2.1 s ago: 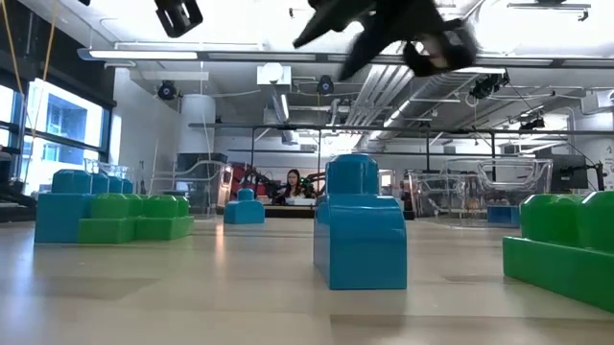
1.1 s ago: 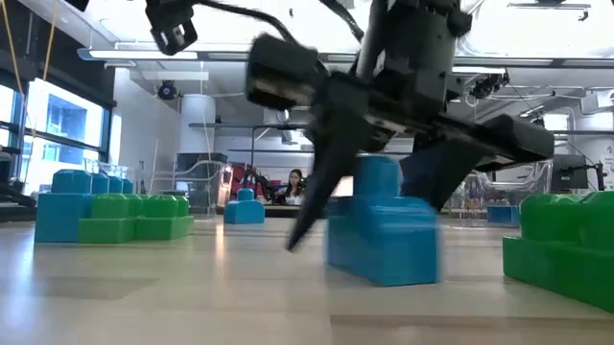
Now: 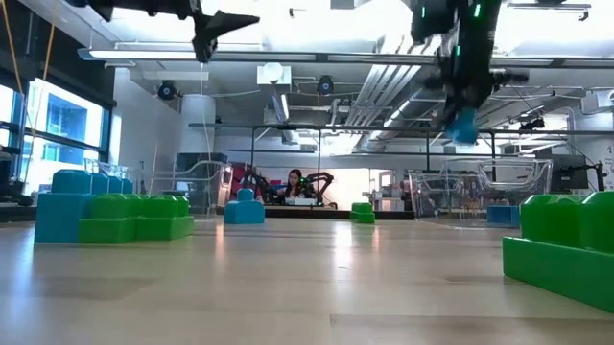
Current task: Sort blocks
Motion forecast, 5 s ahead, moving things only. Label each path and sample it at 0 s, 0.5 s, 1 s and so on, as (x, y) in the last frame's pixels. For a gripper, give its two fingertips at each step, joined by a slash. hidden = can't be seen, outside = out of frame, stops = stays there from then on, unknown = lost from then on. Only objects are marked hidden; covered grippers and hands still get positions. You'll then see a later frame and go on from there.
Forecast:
blue block with rounded shoulder: (462, 127) (457, 201) (461, 208) stops
small blue block: hidden hidden hidden hidden hidden hidden hidden hidden hidden (10, 211) (233, 0)
robot's left gripper: (260, 19)/outside (283, 52)/(286, 18) (253, 24)/outside (58, 49)/outside outside outside outside outside outside outside (238, 4)/outside
robot's right gripper: (463, 129)/(463, 129) (452, 164)/(464, 165) (376, 78)/(386, 90) (370, 35)/(382, 53) (428, 62)/(439, 73) (431, 64)/(439, 73) (429, 66)/(437, 75) (429, 66)/(437, 75) (428, 66)/(436, 75) (418, 56)/(426, 68) outside

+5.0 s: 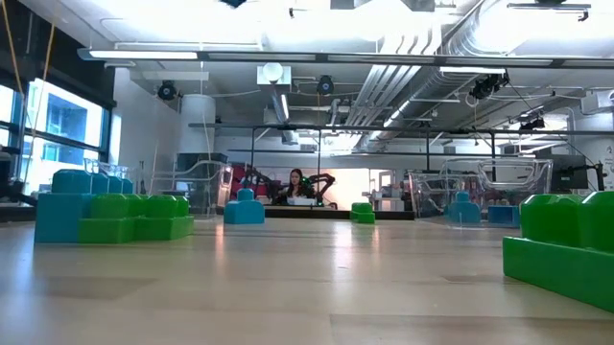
small blue block: (233, 0) (247, 3) (278, 13) (292, 18) (323, 38) (403, 85) (477, 127) (468, 179) (466, 214) stops
robot's left gripper: (238, 4)/outside (249, 19)/(244, 10) (283, 48)/(279, 42) (288, 47)/(285, 40) (287, 49)/(283, 37) (210, 55)/(203, 39) (207, 72)/(211, 42) (227, 37)/(227, 1) (231, 43)/(232, 11) (225, 142)/(238, 138) (239, 182)/(252, 186)
robot's right gripper: outside outside (291, 8)/(298, 20) (292, 18)/(296, 27) (292, 20)/(293, 21) (332, 66)/(332, 66) (482, 120)/(483, 120) (478, 167)/(480, 167) (447, 138)/(467, 141) (410, 102)/(429, 113) (417, 125)/(438, 136)

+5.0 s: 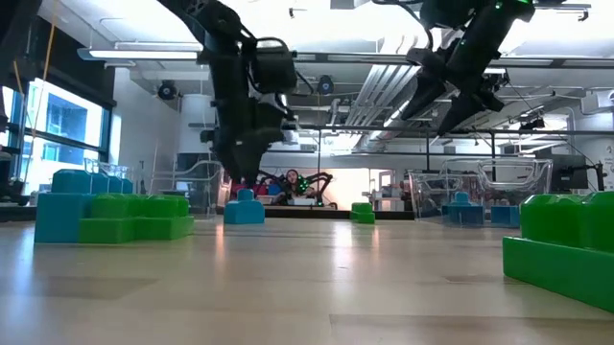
blue single-stud block: (245, 209) (245, 209) (247, 209) (249, 209) (262, 178) (289, 86) (308, 77) (315, 65) (316, 62) (390, 92) (483, 130)
robot's left gripper: (239, 182)/(252, 186) (231, 194)/(244, 197) (231, 205)/(246, 208) (233, 206)/(246, 208) (248, 181)/(253, 181) (272, 82)/(272, 78) (295, 80)/(294, 75) (300, 70)/(299, 64) (303, 66)/(302, 58) (237, 88)/(233, 75) (232, 101)/(237, 77)
robot's right gripper: (417, 125)/(438, 136) (412, 122)/(432, 134) (410, 121)/(430, 133) (408, 120)/(428, 132) (398, 112)/(417, 126) (347, 13)/(350, 40) (325, 64)/(330, 79) (318, 61)/(321, 72) (320, 66)/(320, 66) (366, 88)/(367, 88) (492, 124)/(492, 124)

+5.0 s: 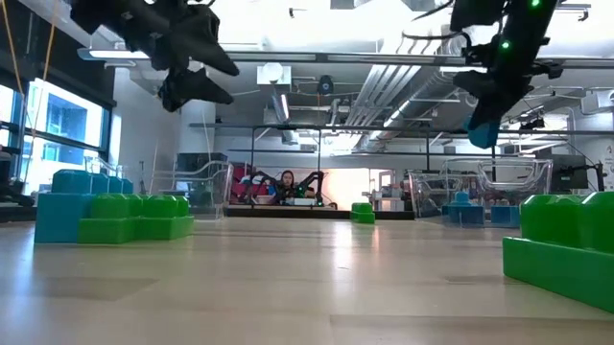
blue single-stud block: (483, 130) (478, 206) (477, 216) stops
long blue four-stud block: (83, 206) (83, 206) (83, 206) (83, 206) (75, 206) (62, 206) (60, 206) (60, 206) (60, 206) (75, 188) (130, 126)
green studded block: (113, 219) (113, 219) (113, 219) (113, 219) (114, 219) (115, 219) (115, 219) (115, 219) (115, 219) (120, 219) (130, 219)
green square block: (164, 218) (164, 218) (164, 218) (164, 218) (164, 218) (164, 218) (165, 218) (165, 218) (165, 218) (174, 219) (193, 219)
robot's left gripper: (232, 101)/(237, 77) (231, 94)/(235, 66) (121, 155)/(129, 141) (106, 158)/(106, 158) (81, 190)/(81, 190) outside (67, 74)/(67, 74) (36, 140)/(21, 128) (39, 198)/(22, 198) (42, 229)/(27, 237) (135, 142)/(135, 137)
robot's right gripper: (492, 124)/(492, 124) (469, 135)/(488, 132) (458, 133)/(480, 134) (451, 130)/(474, 132) (451, 130)/(474, 132) (446, 136)/(469, 137) (423, 129)/(442, 135) (423, 110)/(442, 120) (420, 111)/(440, 121) (420, 112)/(439, 122) (378, 62)/(391, 85)

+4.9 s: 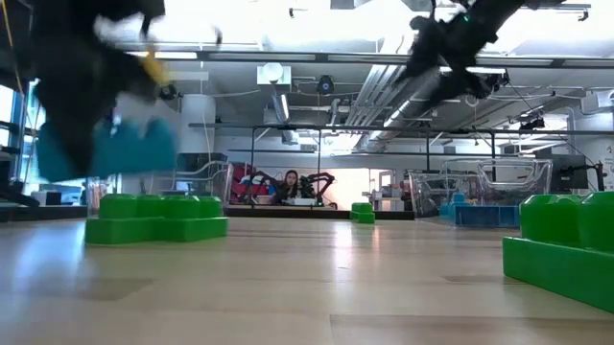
long blue four-stud block: (106, 151) (222, 25) (276, 54) (312, 74) (312, 73) (351, 103) (417, 148) (468, 187) (457, 202) (449, 213) (449, 213)
robot's left gripper: (88, 184)/(84, 181) (242, 27)/(243, 17) (276, 89)/(274, 84) (305, 104)/(304, 102) (308, 103)/(308, 99) (240, 99)/(237, 93) (238, 78)/(241, 56) (239, 63)/(240, 37) (236, 44)/(238, 18) (236, 31)/(237, 2) (230, 18)/outside
robot's right gripper: (402, 95)/(419, 111) outside (324, 30)/(329, 52) (331, 59)/(336, 74) (332, 65)/(332, 67) (368, 87)/(368, 88) (484, 114)/(484, 114) (466, 126)/(482, 125) (394, 126)/(417, 132) (350, 187)/(373, 186) (356, 222)/(377, 221)

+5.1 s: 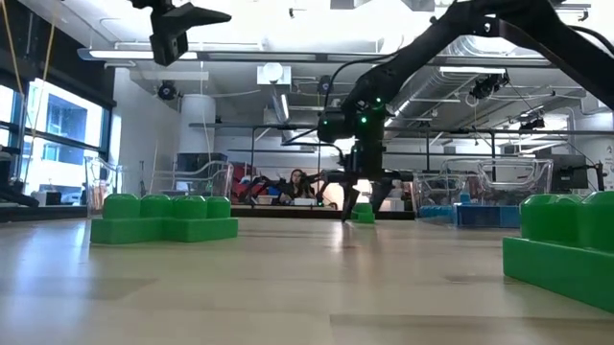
small green block: (363, 214) (343, 153) (261, 142) (197, 145) (201, 196) hidden hidden hidden hidden hidden (173, 208)
green studded block: (135, 219) (135, 219) (135, 219) (135, 219) (135, 219) (135, 219) (136, 220) (139, 220) (141, 220) (146, 191) (179, 90)
green square block: (201, 219) (201, 219) (201, 219) (201, 219) (201, 219) (201, 219) (202, 220) (210, 220) (218, 220) stops
robot's left gripper: (231, 18)/outside outside outside outside outside outside (161, 131)/(165, 115) (159, 179)/(174, 164) (129, 239)/(148, 234) (144, 198)/(150, 196) (160, 113)/(169, 112)
robot's right gripper: (359, 222)/(373, 221) (346, 162)/(347, 162) (224, 106)/(224, 106) (200, 141)/(200, 142) (201, 129)/(218, 144) (276, 96)/(291, 104) (377, 155)/(384, 162) (442, 143)/(460, 162) (443, 146)/(458, 162) (394, 93)/(406, 122) (358, 32)/(367, 66)

